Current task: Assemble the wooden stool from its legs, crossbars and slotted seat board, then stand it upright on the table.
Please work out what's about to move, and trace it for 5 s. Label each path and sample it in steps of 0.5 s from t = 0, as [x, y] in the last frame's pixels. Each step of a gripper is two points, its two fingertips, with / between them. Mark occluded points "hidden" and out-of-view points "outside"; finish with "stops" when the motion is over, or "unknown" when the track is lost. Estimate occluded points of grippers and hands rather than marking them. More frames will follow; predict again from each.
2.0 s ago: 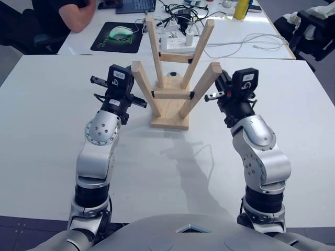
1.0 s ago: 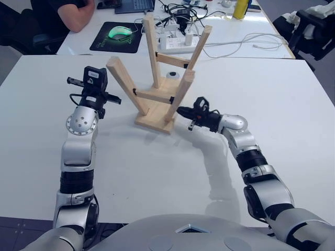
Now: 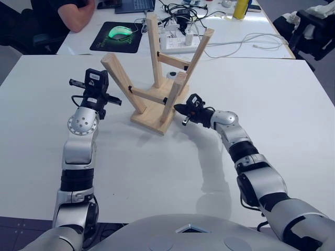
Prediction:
wooden stool: [159, 87] [156, 96] [152, 105] [151, 106] [152, 107] [152, 107] [152, 110] [157, 125] [169, 132] stops
left gripper: [100, 78]/[103, 79] [97, 79]/[99, 80] [93, 80]/[96, 81] [92, 84]/[94, 85] [89, 101]/[91, 102] [121, 140]/[122, 142] [122, 144]/[123, 146] [120, 150]/[120, 152] [127, 156]/[128, 158] [124, 161]/[125, 162] [120, 163]/[120, 165]
right gripper: [174, 107]/[174, 106] [161, 120]/[161, 118] [148, 133]/[148, 131] [185, 129]/[185, 127] [214, 121]/[214, 119] [207, 122]/[208, 121] [190, 125]/[191, 124] [196, 150]/[196, 148] [207, 159]/[207, 157] [213, 160]/[214, 158] [217, 160]/[217, 158]

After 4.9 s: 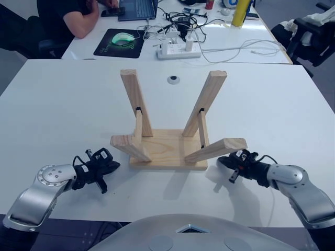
wooden stool: [171, 133] [171, 130] [171, 128] [170, 126] [169, 124] [172, 122] [174, 121] [174, 121] [174, 121] [175, 119] [177, 105]
left gripper: [119, 164]/[120, 165] [122, 162]/[122, 163] [125, 160]/[125, 162] [122, 150]/[122, 152] [117, 135]/[117, 137] [113, 152]/[113, 154] [119, 160]/[119, 162] [130, 156]/[130, 158] [132, 153]/[132, 155] [133, 150]/[133, 152] [128, 134]/[128, 136]
right gripper: [217, 159]/[218, 158] [215, 161]/[215, 160] [212, 163]/[212, 161] [213, 159]/[213, 157] [216, 152]/[216, 150] [219, 155]/[220, 153] [217, 156]/[217, 154] [210, 153]/[211, 151] [212, 152]/[212, 150] [211, 151]/[212, 149] [215, 138]/[216, 136]

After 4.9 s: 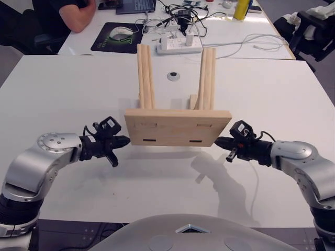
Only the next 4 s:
wooden stool: [177, 109] [176, 88] [175, 72] [174, 73] stops
left gripper: [130, 139]/[130, 141] [123, 113]/[123, 116] [117, 88]/[117, 91] [117, 77]/[117, 80] [111, 95]/[112, 97] [86, 85]/[88, 85] [81, 51]/[84, 51] [83, 42]/[87, 42] [85, 34]/[88, 34]
right gripper: [214, 142]/[215, 140] [219, 123]/[220, 121] [225, 102]/[226, 99] [232, 82]/[232, 79] [228, 96]/[229, 94] [251, 87]/[254, 86] [256, 61]/[259, 60] stops

